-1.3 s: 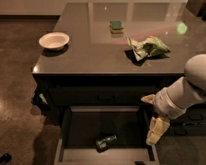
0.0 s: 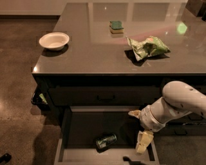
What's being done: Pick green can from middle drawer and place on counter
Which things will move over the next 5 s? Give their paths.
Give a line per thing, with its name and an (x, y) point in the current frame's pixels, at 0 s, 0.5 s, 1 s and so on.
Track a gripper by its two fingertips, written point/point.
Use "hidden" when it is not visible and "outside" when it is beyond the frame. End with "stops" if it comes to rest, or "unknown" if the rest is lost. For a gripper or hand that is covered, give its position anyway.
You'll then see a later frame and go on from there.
robot gripper: (128, 113)/(138, 153) (125, 115)/(135, 155) (118, 118)/(126, 156) (113, 118)/(120, 156) (111, 119)/(118, 156) (108, 120)/(115, 155) (107, 122)/(113, 156) (106, 122)/(112, 156) (105, 123)/(111, 156) (103, 125)/(109, 155) (102, 128)/(107, 153)

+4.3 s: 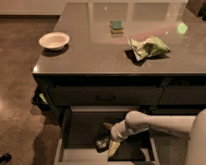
green can: (106, 141) (106, 141) (106, 141) (105, 140) (106, 140) (104, 131) (102, 124) (99, 111) (94, 96) (90, 80) (88, 66)
robot gripper: (103, 123)/(109, 156) (103, 127)/(107, 154) (102, 133)/(102, 147) (102, 134)/(103, 146) (102, 133)/(104, 146) (100, 125)/(103, 138) (98, 118)/(102, 132) (95, 104)/(100, 119) (90, 88)/(96, 105) (84, 72)/(92, 90) (83, 58)/(91, 76)

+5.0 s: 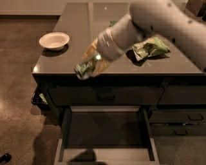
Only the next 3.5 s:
green can: (88, 66) (90, 46) (91, 34) (94, 43) (91, 45) stops
robot gripper: (83, 58)/(91, 76) (83, 39)/(95, 56) (85, 28)/(97, 44) (89, 37)/(99, 48) (89, 39)/(96, 47) (89, 39)/(96, 47) (89, 39)/(96, 47) (88, 39)/(102, 54)

